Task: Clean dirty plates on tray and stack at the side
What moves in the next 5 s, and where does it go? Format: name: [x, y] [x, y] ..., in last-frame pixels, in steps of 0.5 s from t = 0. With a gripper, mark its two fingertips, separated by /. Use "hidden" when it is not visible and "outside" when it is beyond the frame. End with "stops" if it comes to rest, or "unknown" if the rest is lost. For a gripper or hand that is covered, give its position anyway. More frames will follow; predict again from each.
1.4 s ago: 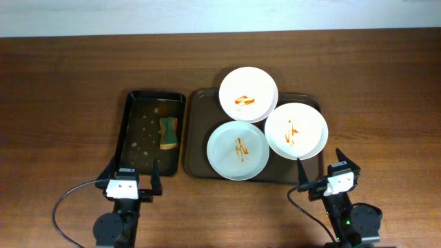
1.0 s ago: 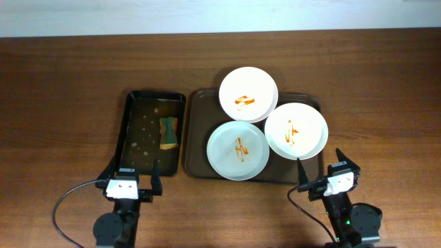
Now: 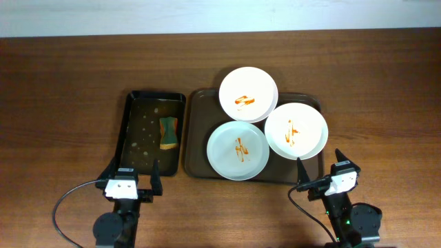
green and yellow sponge: [169, 133] [169, 133] [169, 133] [169, 133] [169, 133] [169, 133] [166, 137] [172, 136] [174, 116] [167, 116] [170, 116]
robot's left gripper: [116, 158]/[154, 159] [122, 147]/[160, 150] [133, 121]/[168, 122] [154, 128]/[175, 128] [157, 131]/[173, 131] [172, 135]/[172, 135] [163, 132]/[163, 132] [176, 136]/[176, 136] [174, 119]/[174, 119] [156, 90]/[156, 90] [153, 104]/[174, 104]
robot's right gripper: [300, 159]/[335, 151] [297, 152]/[330, 148] [272, 152]/[288, 153] [266, 161]/[266, 161] [260, 161]/[260, 161] stops

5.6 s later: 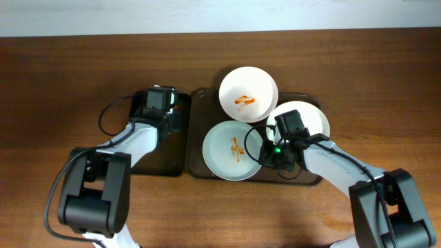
pale blue plate: [233, 150] [233, 150] [233, 150] [233, 150] [233, 150] [233, 150] [233, 150] [233, 150] [233, 150] [235, 148] [246, 137]
green and yellow sponge: [172, 118] [163, 101] [162, 76] [161, 69] [161, 65] [176, 94] [200, 129] [238, 152] [243, 155] [217, 140] [177, 136]
robot's left gripper: [170, 117]/[170, 117] [160, 99]/[160, 99] [159, 72]/[159, 72] [158, 63]/[158, 63] [158, 63]/[158, 63] [166, 105]/[166, 105] [207, 125]/[207, 125] [242, 152]/[242, 152] [246, 155]/[246, 155] [214, 147]/[214, 147] [168, 129]/[168, 129]
robot's right gripper: [260, 160]/[260, 160] [260, 160]/[260, 160] [260, 160]/[260, 160] [260, 160]/[260, 160] [260, 160]/[260, 160] [260, 160]/[260, 160] [260, 160]/[260, 160] [260, 160]/[260, 160] [260, 160]/[260, 160] [261, 162]/[261, 162] [276, 139]/[276, 139]

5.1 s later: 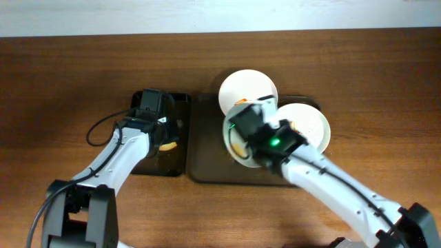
pale blue plate: [248, 134] [266, 120] [351, 123] [365, 142] stops
cream white plate: [298, 132] [298, 132] [298, 132] [298, 132] [290, 136] [259, 154] [253, 154] [249, 154] [235, 153] [227, 148] [247, 139]
pinkish white plate: [248, 97] [248, 97] [248, 97] [248, 97] [246, 98] [240, 100] [239, 98] stops
green and yellow sponge: [169, 136] [169, 136] [169, 136] [169, 136] [169, 136] [183, 138] [237, 154] [243, 158] [205, 145] [177, 135] [174, 136]
robot's left gripper: [167, 133]/[167, 133] [166, 134]/[166, 134] [166, 134]/[166, 134] [166, 134]/[166, 134] [166, 134]/[166, 134] [187, 127]/[187, 127] [259, 153]/[259, 153] [250, 149]/[250, 149] [201, 129]/[201, 129] [162, 131]/[162, 131] [163, 133]/[163, 133]
robot's right gripper: [274, 129]/[274, 129] [280, 121]/[280, 121] [396, 145]/[396, 145] [369, 135]/[378, 144] [321, 145]/[322, 145] [283, 158]/[283, 158] [280, 156]/[281, 156] [281, 157]/[281, 157] [280, 158]/[280, 158] [244, 154]/[254, 154] [249, 155]/[249, 155]

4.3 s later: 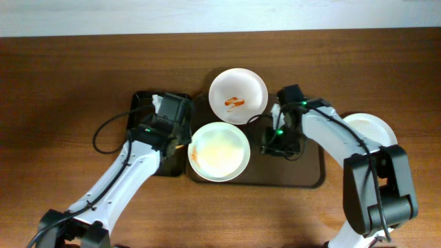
cream white plate: [218, 152] [239, 143] [259, 134] [286, 129] [322, 131] [359, 132] [372, 135] [369, 138] stops
pinkish white plate: [238, 96] [238, 96] [238, 96] [238, 96] [238, 96] [238, 96] [237, 100] [237, 108] [239, 123] [243, 138] [244, 139]
green and yellow sponge: [178, 135] [175, 136] [172, 136] [170, 136] [170, 136] [170, 136] [170, 136] [170, 136] [179, 131] [223, 132] [255, 144]
robot's left gripper: [174, 130]/[174, 130] [163, 133]/[163, 133] [163, 133]/[163, 133] [163, 133]/[163, 133] [163, 133]/[163, 133] [163, 134]/[163, 134] [163, 134]/[163, 134] [163, 134]/[163, 134] [165, 133]/[165, 133] [236, 131]/[236, 131] [262, 144]/[262, 144]
robot's right gripper: [259, 153]/[269, 154] [247, 153]/[255, 153] [268, 142]/[268, 142] [295, 119]/[295, 119] [312, 113]/[312, 113] [367, 126]/[367, 126] [358, 132]/[370, 141] [259, 108]/[273, 110] [266, 132]/[266, 132] [270, 147]/[270, 147] [270, 148]/[271, 148]

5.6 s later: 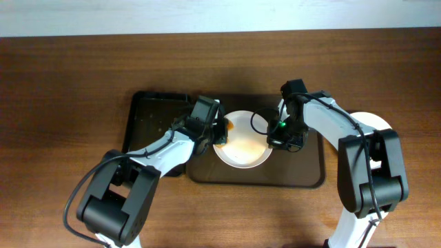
pinkish white plate: [243, 139] [243, 139] [243, 139] [243, 139] [256, 134] [284, 115] [295, 105] [288, 113] [320, 118] [373, 123] [369, 136]
green and yellow sponge: [222, 133] [187, 128] [208, 131] [223, 130] [194, 125] [167, 132] [165, 137] [166, 140] stops
robot's left gripper: [221, 130]/[221, 130] [183, 125]/[183, 125] [234, 133]/[234, 133] [220, 122]/[220, 122] [171, 116]/[171, 116] [165, 132]/[165, 132] [167, 135]/[167, 135] [168, 136]/[168, 136] [149, 120]/[181, 123] [147, 129]/[180, 132] [128, 144]/[162, 141]
robot's right gripper: [270, 148]/[271, 148] [271, 147]/[272, 147] [272, 147]/[272, 147] [272, 147]/[272, 147] [274, 146]/[274, 146] [340, 112]/[340, 112] [328, 105]/[329, 105] [317, 119]/[317, 119] [332, 118]/[332, 118] [395, 140]/[407, 153] [294, 130]/[325, 131]

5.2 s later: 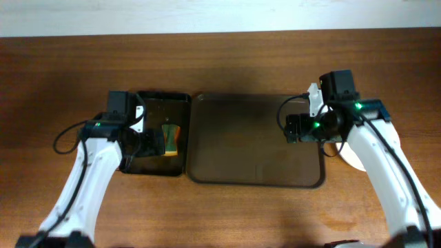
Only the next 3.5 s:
robot's left gripper: [127, 149]/[161, 146] [120, 158]/[158, 159] stops
robot's right gripper: [286, 133]/[318, 133] [302, 162]/[338, 157] [308, 160]/[346, 153] [302, 156]/[336, 152] stops

